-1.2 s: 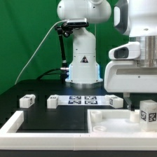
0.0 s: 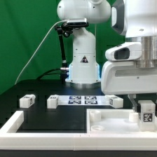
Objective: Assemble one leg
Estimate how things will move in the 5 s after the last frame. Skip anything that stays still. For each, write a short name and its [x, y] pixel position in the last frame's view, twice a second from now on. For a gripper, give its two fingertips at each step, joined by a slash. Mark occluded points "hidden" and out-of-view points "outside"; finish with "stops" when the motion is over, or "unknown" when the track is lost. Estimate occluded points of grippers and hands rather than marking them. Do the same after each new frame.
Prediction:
gripper: [140, 112]/[153, 111] [144, 110]/[156, 113] [146, 110]/[153, 113] [139, 108]/outside [137, 110]/outside [136, 112]/outside [141, 112]/outside [143, 111]/[156, 112] [144, 111]/[154, 113] [146, 110]/[152, 114] [140, 109]/outside

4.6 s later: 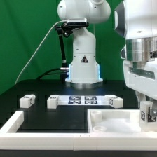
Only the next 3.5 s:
white tagged table leg: [149, 117] [149, 117] [149, 117] [149, 117] [149, 117] [146, 117] [139, 116] [134, 116]
white square tabletop: [122, 124] [122, 124] [122, 124] [122, 124] [122, 124] [120, 124] [115, 123] [112, 122]
gripper: [145, 110]/[153, 114] [139, 109]/outside [137, 111]/outside [137, 112]/outside [144, 112]/[156, 112] [140, 111]/[153, 113] [129, 110]/[141, 113] [124, 108]/[146, 115]

